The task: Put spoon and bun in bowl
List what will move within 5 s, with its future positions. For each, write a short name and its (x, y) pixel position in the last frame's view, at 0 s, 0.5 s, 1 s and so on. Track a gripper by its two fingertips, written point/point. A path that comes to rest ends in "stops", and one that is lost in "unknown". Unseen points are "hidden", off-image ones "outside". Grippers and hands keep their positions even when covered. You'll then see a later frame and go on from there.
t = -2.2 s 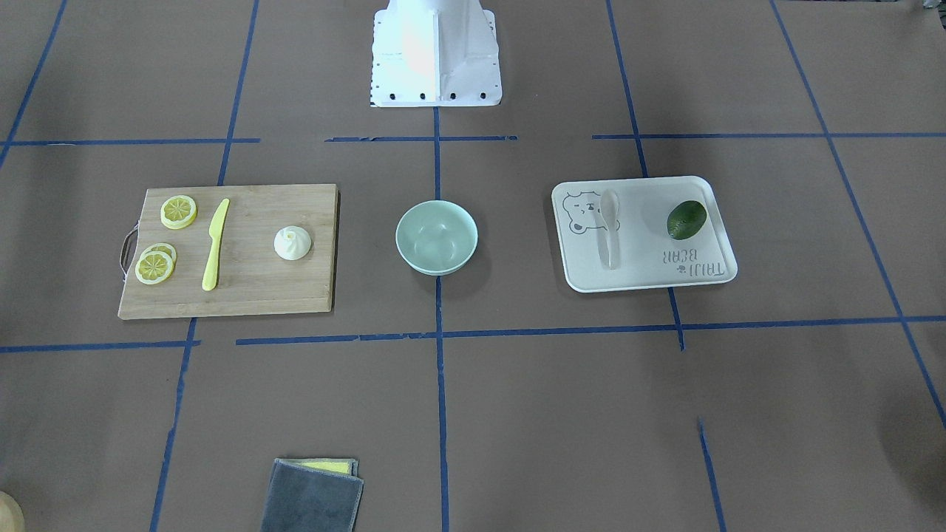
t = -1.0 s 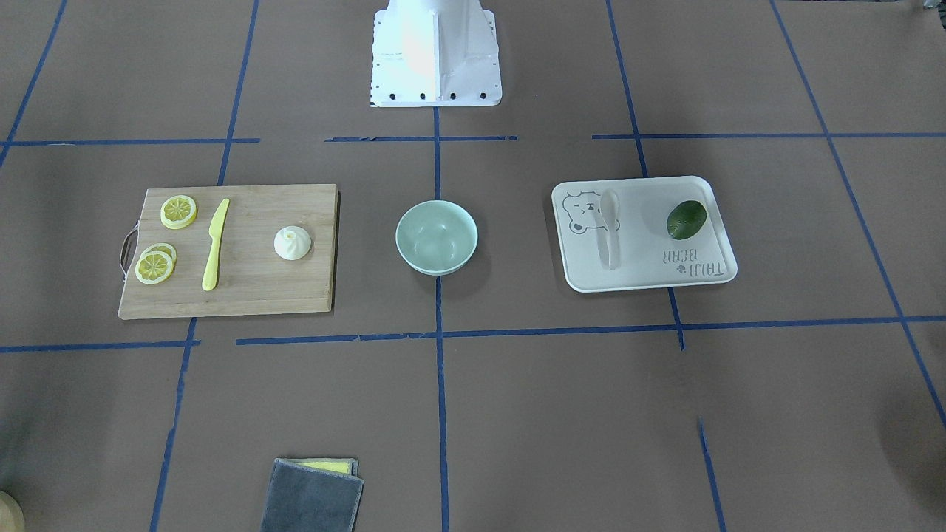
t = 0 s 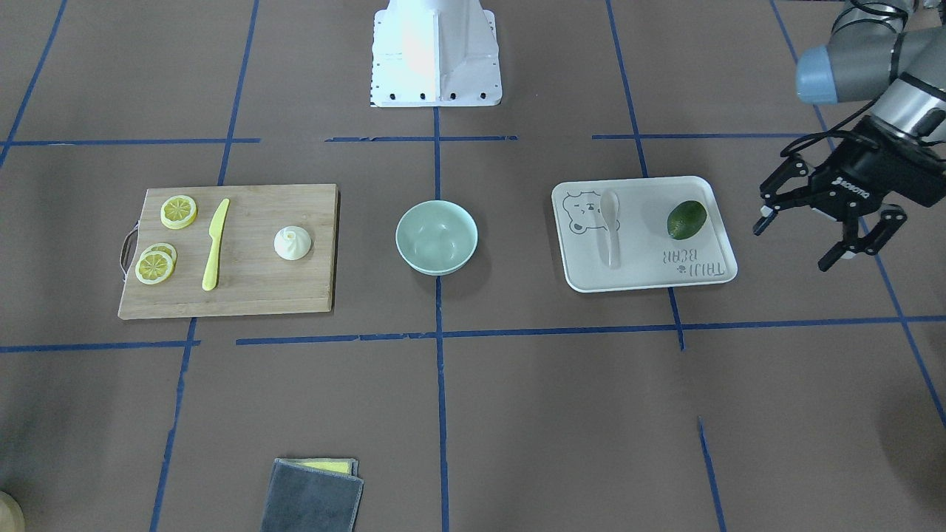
white spoon: (610, 226) (610, 226) (610, 226) (610, 226) (610, 226) (599, 224) (586, 222) (535, 229) (483, 236) (456, 241) (454, 245)
robot's left gripper: (825, 268)/(762, 235) (726, 265)/(669, 246) (663, 249)/(613, 242) (635, 249)/(603, 245) (623, 245)/(599, 242) (614, 244)/(606, 243) (587, 238)/(579, 238) (512, 231)/(503, 233) (465, 234)/(456, 237) (460, 242)/(452, 245) (475, 245)/(449, 254)

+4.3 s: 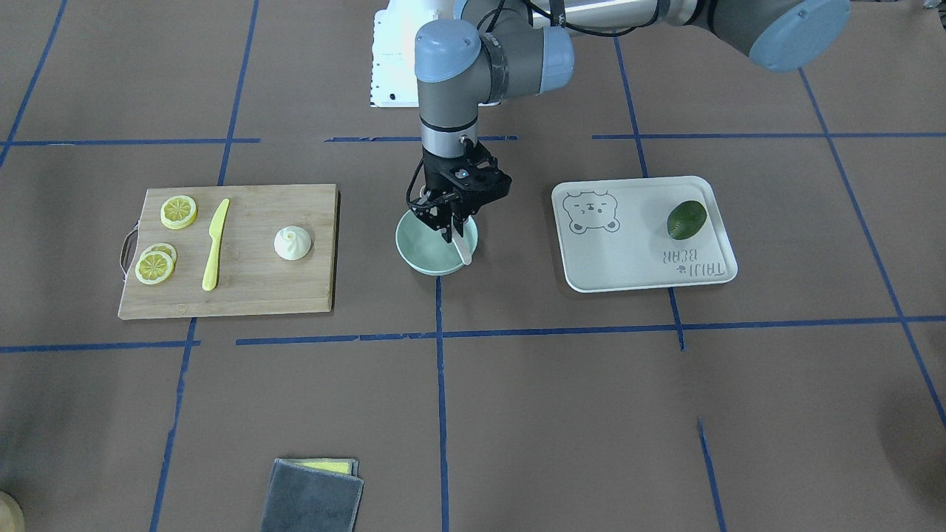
white bun: (293, 242) (293, 242) (293, 242) (293, 242) (293, 242) (293, 242) (293, 242) (293, 243) (296, 244) (298, 245) (356, 231)
robot's left gripper: (457, 238)/(449, 241) (465, 247)/(456, 251) (495, 231)/(449, 243) (599, 234)/(539, 225) (844, 271)/(773, 243) outside outside outside stops
robot's right gripper: outside outside outside outside (21, 222)/outside (140, 227)/(74, 248) (232, 223)/(171, 241) (300, 220)/(249, 232) (312, 233)/(270, 242) (300, 239)/(291, 241) (355, 226)/(347, 228)

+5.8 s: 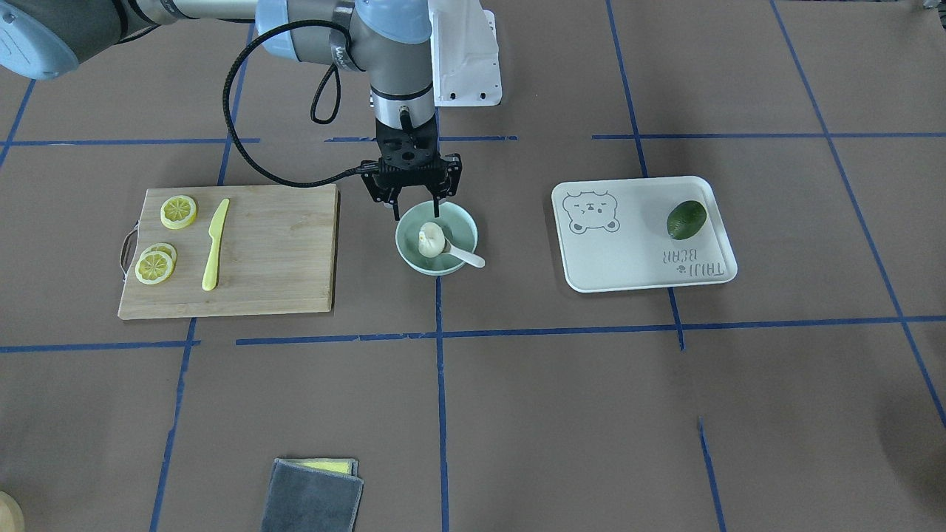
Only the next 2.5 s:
robot's right gripper: (431, 215)/(398, 218) (425, 221)/(368, 227) (286, 274)/(218, 291) (28, 290)/outside outside outside

